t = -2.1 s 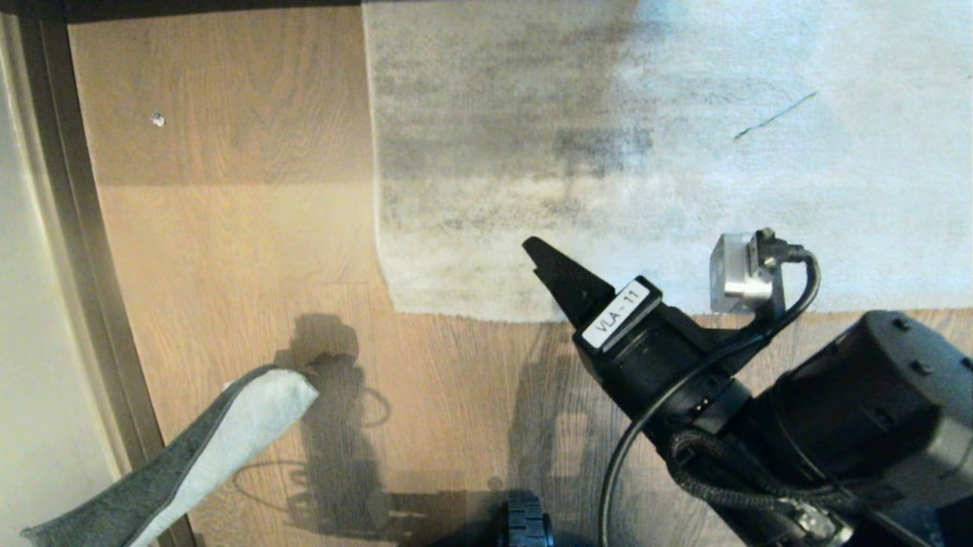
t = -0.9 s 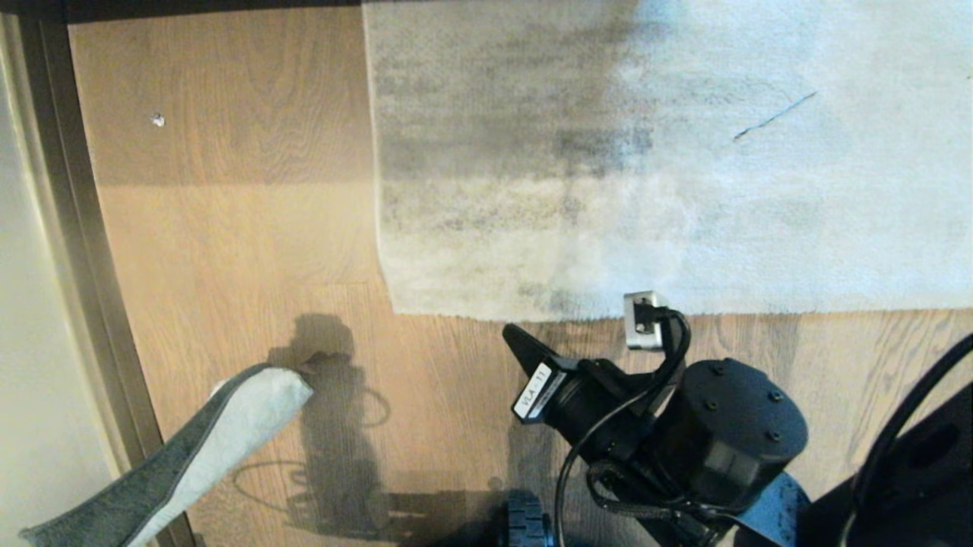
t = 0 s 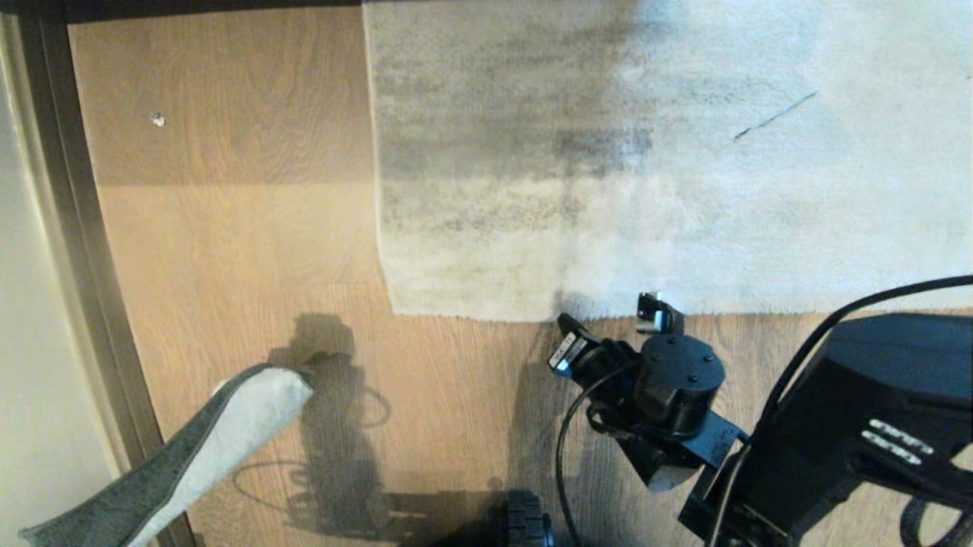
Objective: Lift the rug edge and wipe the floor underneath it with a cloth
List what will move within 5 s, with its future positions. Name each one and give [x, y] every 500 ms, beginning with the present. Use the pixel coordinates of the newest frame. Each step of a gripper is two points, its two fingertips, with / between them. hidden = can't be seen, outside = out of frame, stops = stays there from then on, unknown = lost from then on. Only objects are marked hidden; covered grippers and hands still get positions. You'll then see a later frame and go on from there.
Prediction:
robot's right gripper: [567, 317]/[568, 317] [552, 321]/[553, 322] [548, 312]/[549, 313] [554, 315]/[555, 316] [561, 303]/[561, 303] [614, 311]/[616, 312] [727, 359]/[729, 359] [869, 363]/[871, 363] outside outside outside

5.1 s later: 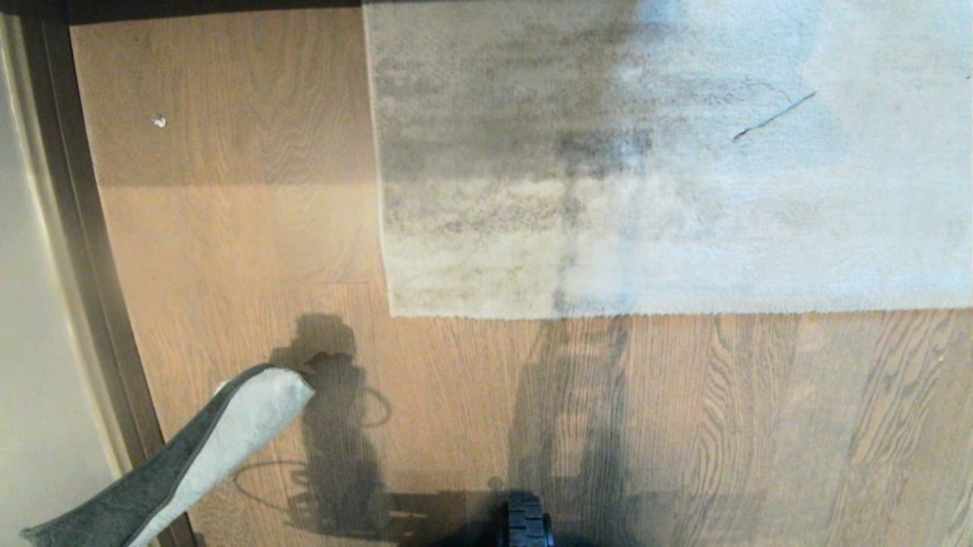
grey and white cloth: [182, 460] [184, 460] [184, 460] [184, 460] [184, 460] [182, 460] [180, 459] [172, 452] [155, 438] [165, 402] [216, 342]
robot's left gripper: outside outside outside outside outside outside outside outside outside [71, 495]/[74, 496] [133, 416]/[136, 417]

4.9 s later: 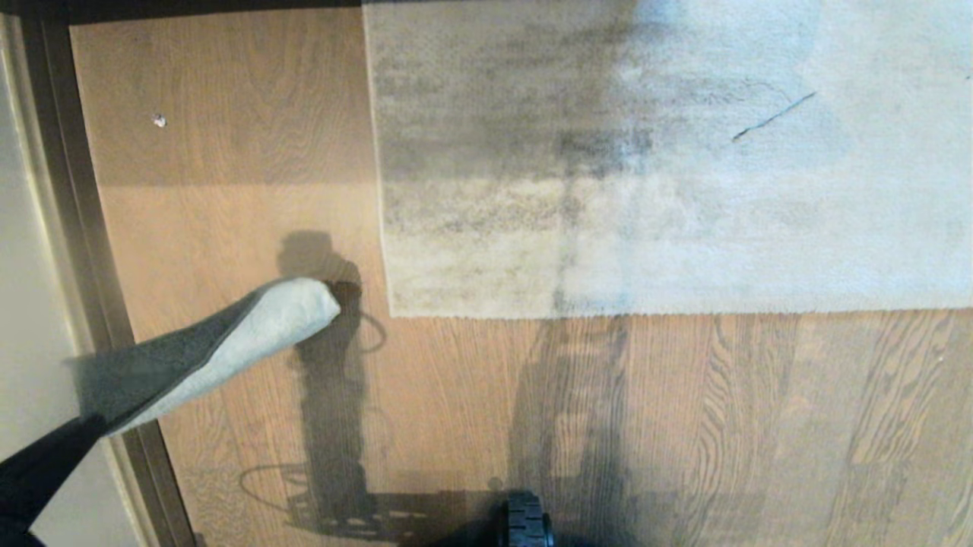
grey and white cloth: [211, 349] [245, 298] [269, 286] [273, 289] stops
robot's left gripper: [126, 426]/[128, 427] [169, 356]/[171, 356] [201, 318]/[203, 318] [228, 333]/[230, 333] [224, 345]/[246, 344] [206, 346]/[262, 345] [192, 343]/[264, 341] [184, 353]/[262, 351] [174, 364]/[259, 364] [180, 349]/[233, 351] [196, 336]/[199, 336]

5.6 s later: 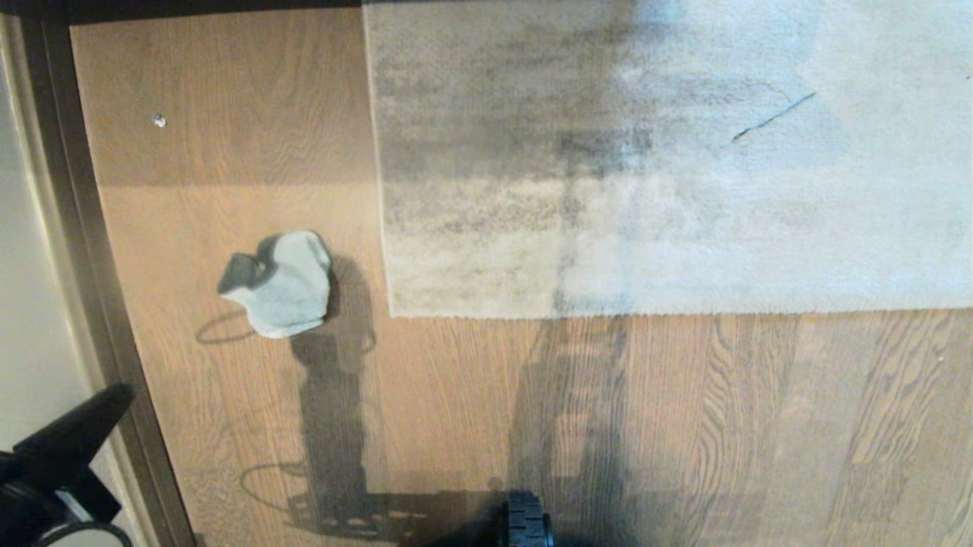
robot's left gripper: [153, 399]/[156, 400] [120, 486]/[123, 486] outside outside outside stops

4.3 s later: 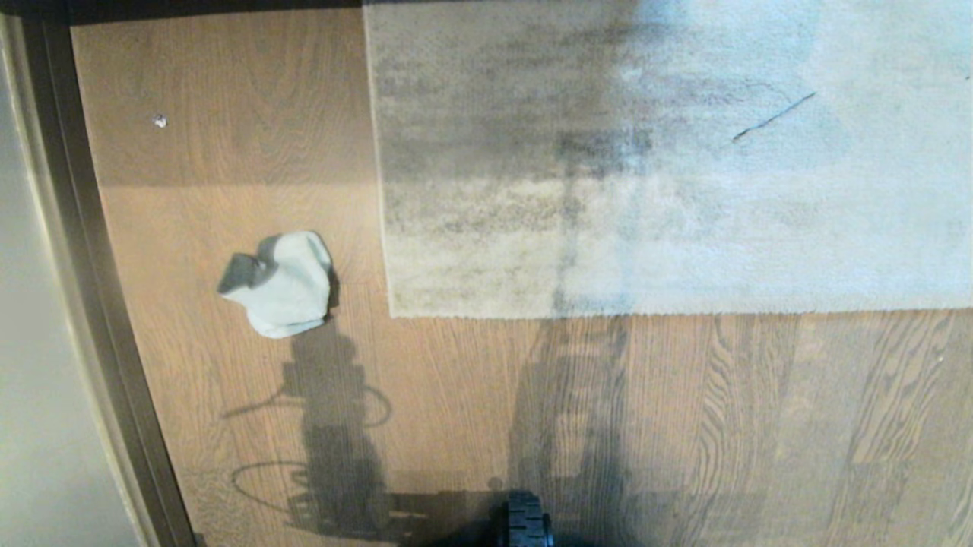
grey and white cloth: [280, 284] [280, 284] [280, 284] [281, 285] [284, 287] [291, 292] [309, 308] [326, 323] [337, 341] [347, 359] [355, 378]
light grey rug: [672, 158] [672, 158] [672, 158] [672, 158] [674, 160] [677, 164] [689, 176] [700, 189] [707, 205] [714, 220] [718, 235]

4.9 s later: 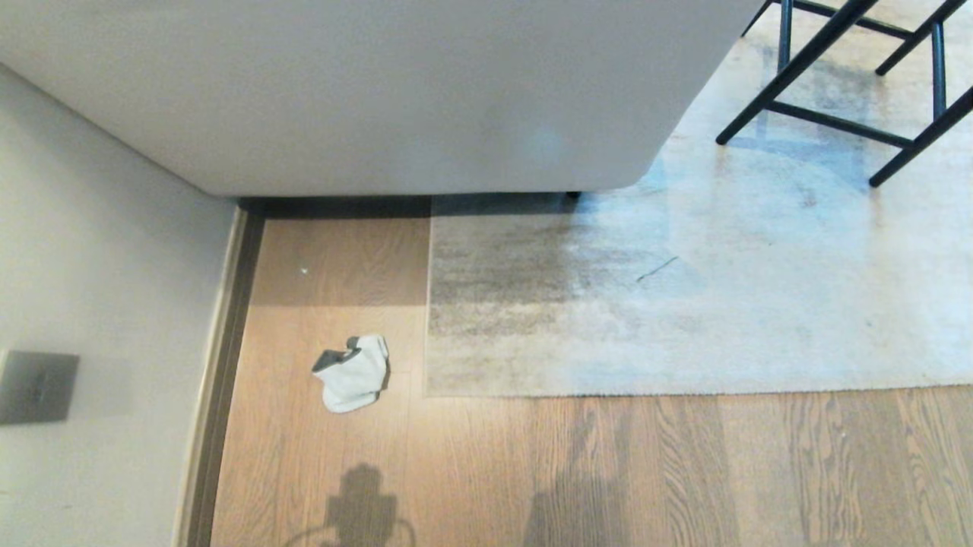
grey and white cloth: [353, 372] [360, 392] [364, 412] [367, 432] [371, 453] [373, 476] [374, 493] [374, 500] stops
light grey rug: [718, 231] [719, 247] [717, 265] [713, 284] [707, 306] [701, 332] [694, 352] [691, 362] stops

